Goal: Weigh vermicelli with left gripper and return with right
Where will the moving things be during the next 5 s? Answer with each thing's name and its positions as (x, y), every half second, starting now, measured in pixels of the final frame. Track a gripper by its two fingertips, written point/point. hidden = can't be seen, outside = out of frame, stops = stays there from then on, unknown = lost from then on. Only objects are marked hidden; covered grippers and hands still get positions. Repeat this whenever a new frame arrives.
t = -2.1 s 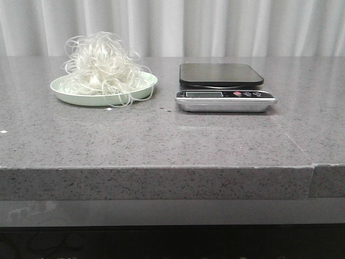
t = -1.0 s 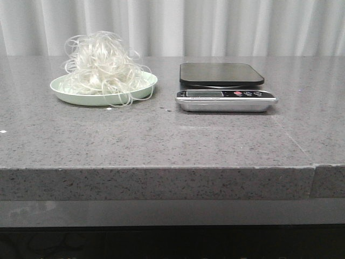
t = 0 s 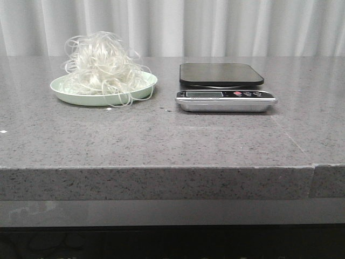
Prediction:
white vermicelli bundle: (103, 69) (103, 69) (103, 69) (103, 69) (104, 69) (105, 69) (113, 55) (159, 8) (217, 30) (217, 52) (217, 51)
left gripper: outside outside outside (52, 22)/(92, 21) (66, 31)/(97, 29) (84, 43)/(103, 40) (98, 52)/(108, 49) outside outside (220, 16)/(234, 15) outside

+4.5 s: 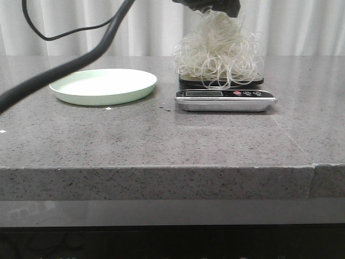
white vermicelli bundle: (217, 52) (217, 51) (217, 51) (217, 51) (217, 51) (217, 51) (217, 54) (217, 58) (193, 32) (152, 7) (108, 30)
right gripper: outside outside outside outside outside outside outside (206, 40)/(228, 40) outside outside (88, 1)/(105, 2)

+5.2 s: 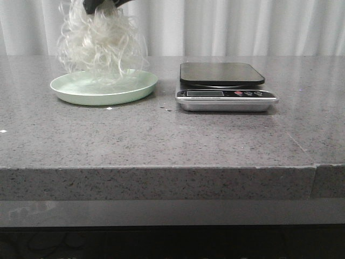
white vermicelli bundle: (101, 43) (102, 60) (102, 69) stops

